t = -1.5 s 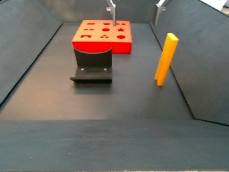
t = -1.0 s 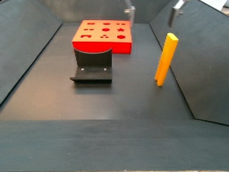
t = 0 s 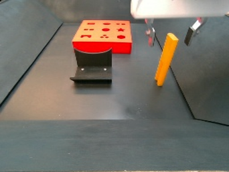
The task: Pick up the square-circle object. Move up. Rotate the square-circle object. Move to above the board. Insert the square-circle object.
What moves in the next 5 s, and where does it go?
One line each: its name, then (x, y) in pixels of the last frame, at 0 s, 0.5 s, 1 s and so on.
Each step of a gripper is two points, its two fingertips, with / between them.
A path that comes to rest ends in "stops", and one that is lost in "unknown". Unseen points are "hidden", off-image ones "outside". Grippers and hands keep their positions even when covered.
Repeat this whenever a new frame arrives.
yellow square-circle peg: (166, 59) (167, 59) (168, 59) (167, 59) (166, 55) (164, 44) (155, 29) (148, 27) (145, 43) (143, 50) (144, 50)
gripper: (153, 45)/(184, 44) (153, 50)/(184, 48) (163, 51)/(177, 50) (161, 50)/(175, 50) (160, 49)/(174, 49) (164, 31)/(178, 30) outside (142, 16)/(156, 16) (139, 37)/(152, 37) (138, 41)/(150, 41) (138, 41)/(150, 41)

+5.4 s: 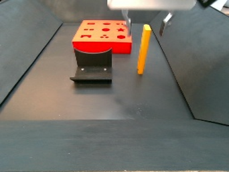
yellow square-circle peg: (144, 50) (144, 50) (144, 50) (144, 50) (144, 50) (144, 50) (144, 50) (144, 50) (146, 47) (152, 29) (157, 12)
gripper: (130, 36)/(159, 36) (133, 16)/(165, 17) (134, 14)/(166, 19) (136, 13)/(164, 20) (139, 12)/(161, 22) (143, 11)/(157, 22) (146, 14)/(154, 25) (144, 31)/(149, 45) (145, 36)/(148, 42) (152, 15)/(156, 20) outside

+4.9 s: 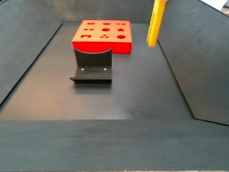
yellow square-circle peg: (157, 14) (153, 5) (146, 0) hidden hidden hidden hidden hidden (121, 0) (122, 1) (122, 4)

